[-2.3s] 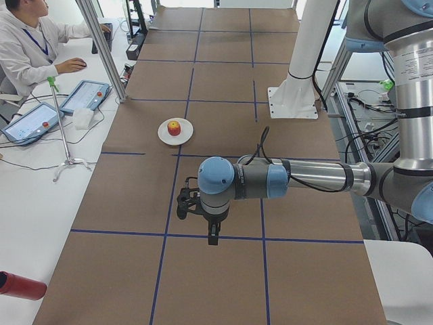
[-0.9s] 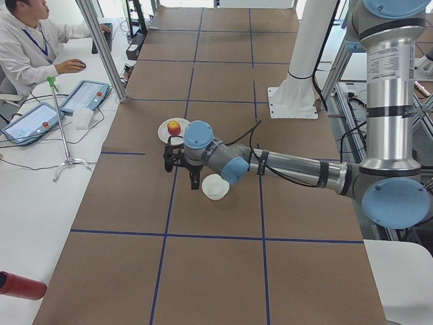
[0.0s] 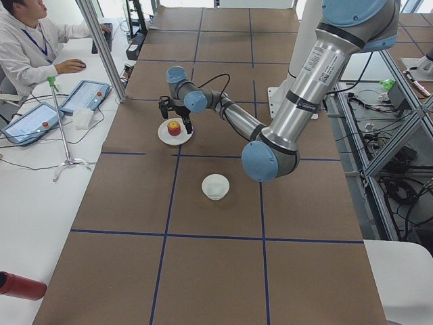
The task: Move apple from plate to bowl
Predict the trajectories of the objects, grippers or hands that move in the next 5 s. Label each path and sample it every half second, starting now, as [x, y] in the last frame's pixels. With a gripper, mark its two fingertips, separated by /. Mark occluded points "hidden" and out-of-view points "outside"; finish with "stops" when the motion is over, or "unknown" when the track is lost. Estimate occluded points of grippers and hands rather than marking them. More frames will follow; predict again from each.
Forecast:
red and yellow apple: [174, 128] [174, 128] [174, 128] [174, 128] [174, 128] [173, 126] [172, 125] [181, 131] [197, 142] [203, 156] [209, 170]
black robot gripper: [190, 133]/[187, 127] [185, 132]/[182, 125] [179, 131]/[178, 124] [174, 130]/[173, 123] [176, 133]/[173, 125] [176, 131]/[172, 124] [175, 129]/[171, 122] [185, 135]/[181, 129] [201, 147]/[196, 140] [207, 162]/[203, 154] [213, 176]/[209, 168]

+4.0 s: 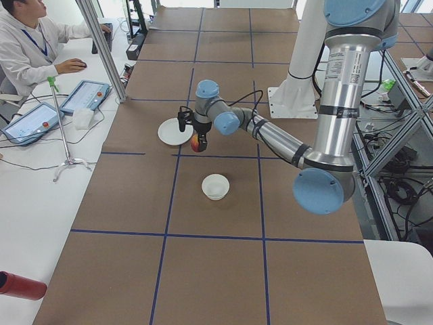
red and yellow apple: [198, 143] [204, 157] [209, 171] [214, 184] [213, 185] [211, 186] stops
black robot gripper: [202, 148]/[198, 141] [208, 163]/[203, 155] [214, 178]/[209, 169] [218, 191]/[214, 182] [217, 192]/[213, 182] [215, 193]/[212, 183] [216, 191]/[214, 182] [216, 198]/[217, 188] [205, 219]/[208, 207] [186, 237]/[189, 225] [185, 242]/[187, 230]

